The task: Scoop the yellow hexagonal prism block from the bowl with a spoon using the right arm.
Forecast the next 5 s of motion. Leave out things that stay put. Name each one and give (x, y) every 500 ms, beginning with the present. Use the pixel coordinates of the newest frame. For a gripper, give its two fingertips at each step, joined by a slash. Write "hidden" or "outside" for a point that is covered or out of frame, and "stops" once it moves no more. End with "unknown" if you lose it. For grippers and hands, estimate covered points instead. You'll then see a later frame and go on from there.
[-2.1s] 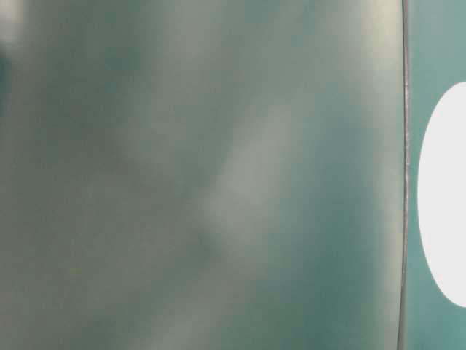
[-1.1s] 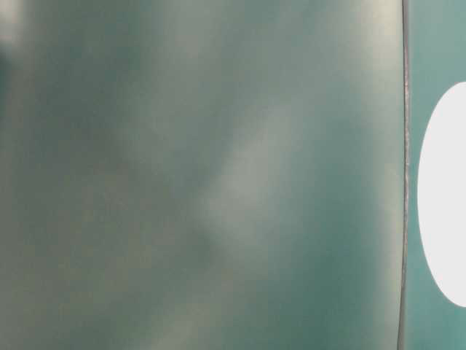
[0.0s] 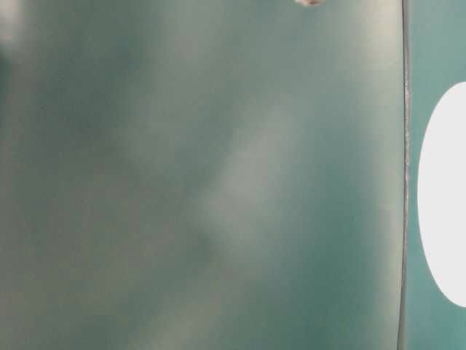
robot's right gripper: outside/(305, 3) outside outside outside outside outside outside outside outside stops

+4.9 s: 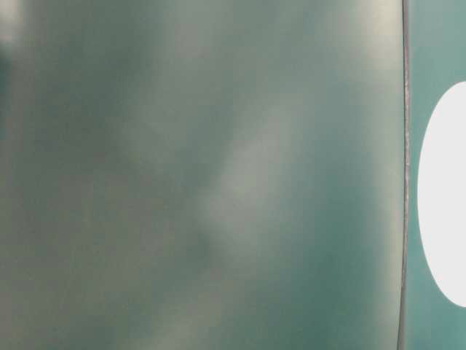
red plastic spoon: hidden hidden hidden hidden hidden hidden hidden (421, 39) (398, 62) (376, 85) (389, 107)
robot's right gripper: outside outside outside outside outside outside outside outside/(390, 13) (321, 40)/(331, 48) (354, 60)/(357, 64) (369, 99)/(363, 99)

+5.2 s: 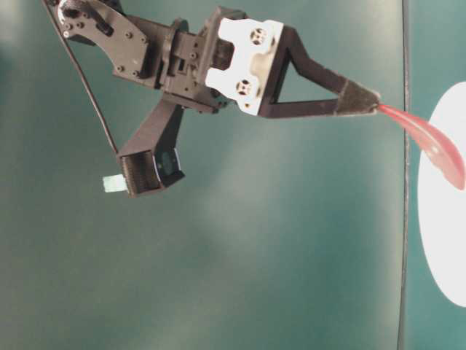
red plastic spoon: (395, 117) (422, 117) (449, 117) (459, 133) (458, 158) (447, 182) (430, 193) (381, 204) (272, 202) (201, 163) (202, 159)
yellow hexagonal prism block: hidden hidden hidden hidden hidden hidden hidden (411, 273) (277, 261) (199, 209) (199, 207)
robot's right gripper: (376, 104)/(369, 103) (408, 113)/(397, 110) (438, 115)/(423, 113) (458, 130)/(440, 126) (446, 166)/(430, 158) (436, 185)/(421, 175) (430, 193)/(417, 183) (376, 201)/(369, 190) (253, 199)/(260, 189) (175, 142)/(192, 140) (178, 140)/(195, 138)

